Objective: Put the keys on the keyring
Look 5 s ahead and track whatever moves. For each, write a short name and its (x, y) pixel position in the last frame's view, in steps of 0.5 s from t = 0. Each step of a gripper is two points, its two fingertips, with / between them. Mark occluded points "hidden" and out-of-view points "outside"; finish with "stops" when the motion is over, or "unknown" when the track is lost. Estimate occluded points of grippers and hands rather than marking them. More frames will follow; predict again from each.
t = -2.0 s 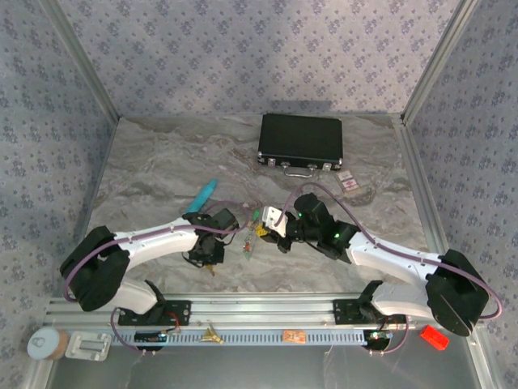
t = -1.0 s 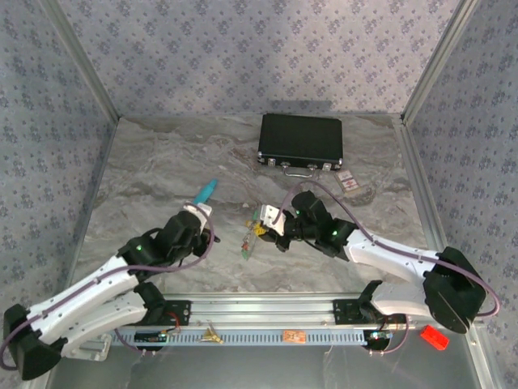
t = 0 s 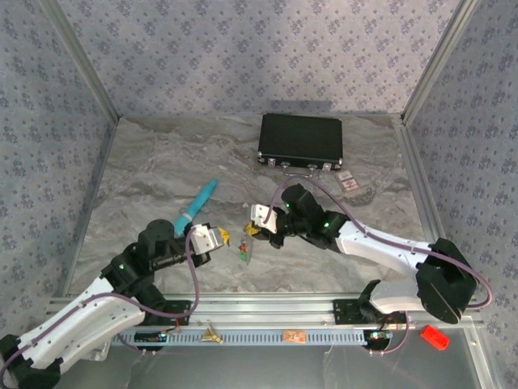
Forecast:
metal keyring plate: (249, 240) (244, 242) (242, 243) stops
key with green tag: (243, 255) (236, 251) (232, 253) (230, 257) stops
robot's right gripper: (248, 231)/(248, 231) (245, 232)/(245, 231) (242, 235)/(242, 234) stops

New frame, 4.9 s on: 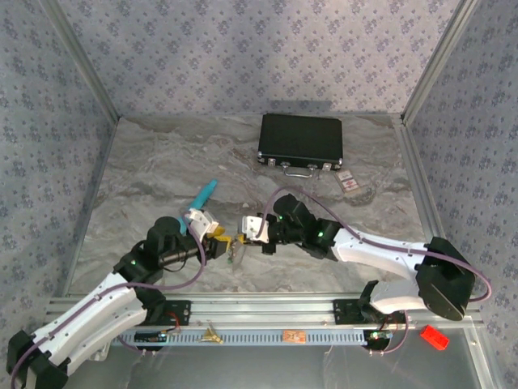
metal keyring plate: (239, 246) (241, 249) (242, 249) (242, 250) (242, 250) (242, 250) (242, 249) (243, 248) (243, 248) (240, 240) (235, 231)
key with green tag: (230, 259) (235, 263) (236, 264) (236, 264) (236, 265) (236, 265) (237, 265) (238, 265) (237, 264) (229, 253) (221, 241)
robot's left gripper: (225, 231)/(230, 238) (231, 231)/(234, 240) (237, 239)/(238, 246) (238, 241)/(239, 244) (238, 242)/(238, 242) (238, 241)/(239, 244) (240, 242)/(240, 242) (240, 242)/(240, 242) (240, 240)/(240, 240) (236, 220)/(236, 220) (236, 211)/(236, 211)
robot's right gripper: (239, 237)/(239, 237) (242, 241)/(242, 241) (242, 242)/(242, 242) (241, 243)/(241, 243) (242, 244)/(242, 240) (242, 242)/(242, 242) (242, 243)/(242, 241) (243, 241)/(243, 241) (244, 244)/(244, 235) (248, 246)/(249, 236) (231, 241)/(235, 231)

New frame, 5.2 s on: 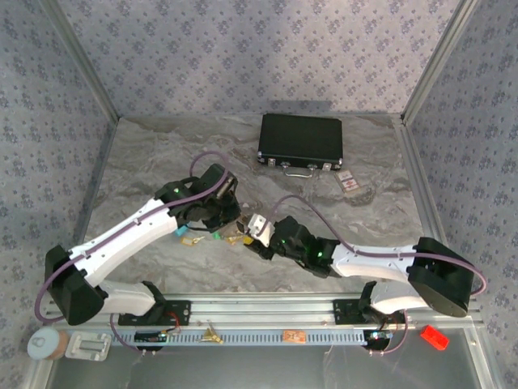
key with green tag: (217, 236) (215, 238) (215, 238) (215, 238) (215, 238) (216, 241) (216, 245) (215, 246) (210, 248) (210, 248) (214, 250)
robot's left gripper: (235, 215)/(235, 215) (237, 218)/(237, 218) (237, 218)/(237, 218) (236, 218)/(236, 218) (236, 219)/(236, 219) (234, 218)/(234, 218) (234, 220)/(234, 220) (234, 220)/(234, 220) (234, 219)/(234, 219) (200, 198)/(218, 194) (232, 220)/(235, 229)
robot's right gripper: (244, 238)/(249, 228) (243, 234)/(250, 221) (238, 232)/(245, 219) (241, 226)/(242, 224) (242, 226)/(242, 225) (243, 230)/(247, 222) (240, 229)/(244, 222) (235, 224)/(238, 219) (236, 221)/(236, 221) (242, 223)/(242, 223) (247, 227)/(247, 227)

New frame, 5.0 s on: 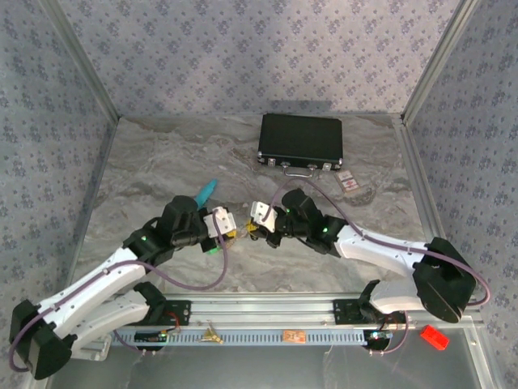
metal keyring plate: (236, 236) (239, 239) (239, 239) (241, 238) (239, 242) (239, 242) (241, 242) (241, 242) (242, 242) stops
key with green tag: (214, 250) (213, 253) (214, 255) (210, 259) (213, 263) (214, 266) (222, 268) (225, 269) (229, 270) (233, 271) (236, 273)
small key with yellow tag: (229, 243) (232, 245) (232, 248) (230, 251) (228, 256) (229, 258) (234, 261) (234, 261) (236, 261) (239, 261) (242, 262)
key with yellow tag: hidden hidden hidden hidden hidden (220, 256) (225, 254) (226, 255) (228, 256) (231, 257) (234, 258)
robot's left gripper: (231, 219)/(235, 229) (242, 223)/(243, 231) (244, 231)/(244, 232) (243, 234)/(243, 234) (243, 232)/(243, 232) (242, 231)/(242, 231) (242, 228)/(242, 228) (242, 228)/(242, 228) (240, 226)/(242, 232) (243, 232)/(243, 232) (246, 232)/(246, 232)

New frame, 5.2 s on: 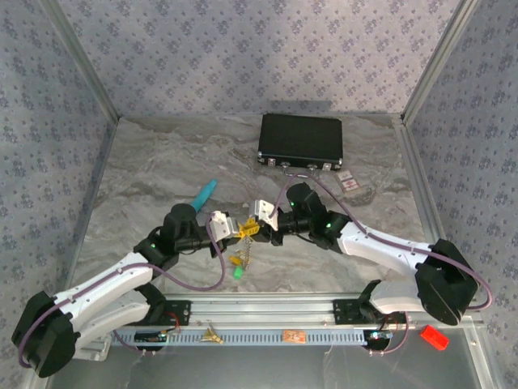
key with green tag: (238, 273) (238, 273) (238, 274) (237, 275) (242, 274) (243, 275) (243, 276) (244, 276) (246, 275) (249, 274) (254, 270)
robot's right gripper: (245, 232)/(245, 228) (248, 234)/(248, 227) (247, 233)/(248, 232) (246, 235)/(246, 235) (250, 234)/(251, 227) (248, 231)/(248, 231) (247, 234)/(247, 234) (250, 236)/(250, 227) (251, 233)/(251, 232) (250, 232)/(250, 232) (255, 231)/(257, 222)

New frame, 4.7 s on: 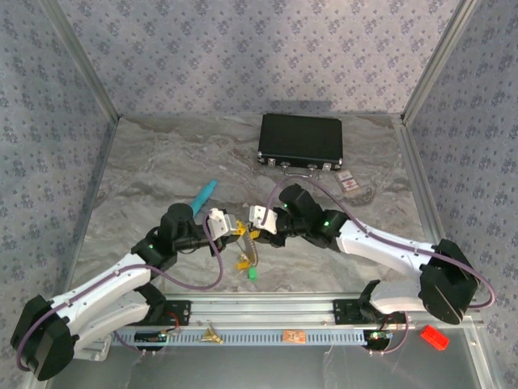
key with green tag: (253, 273) (254, 269) (260, 262) (261, 261) (261, 261) (260, 261) (259, 261) (259, 260) (260, 259) (264, 258) (256, 257)
small key with yellow tag: (252, 263) (250, 259) (253, 255) (253, 254) (255, 252) (255, 251) (255, 251) (255, 252) (256, 252) (259, 250) (255, 248)
key with yellow tag: (243, 263) (244, 263) (248, 258) (249, 257) (248, 257) (241, 261) (238, 262) (239, 261) (246, 261) (257, 262) (237, 257)
robot's right gripper: (250, 234)/(251, 228) (257, 232)/(259, 222) (255, 231)/(257, 221) (252, 230)/(252, 223) (251, 227)/(251, 227) (251, 232)/(252, 227) (256, 232)/(257, 226) (255, 230)/(255, 229) (260, 230)/(263, 221) (258, 238)/(260, 228) (253, 238)/(256, 227)

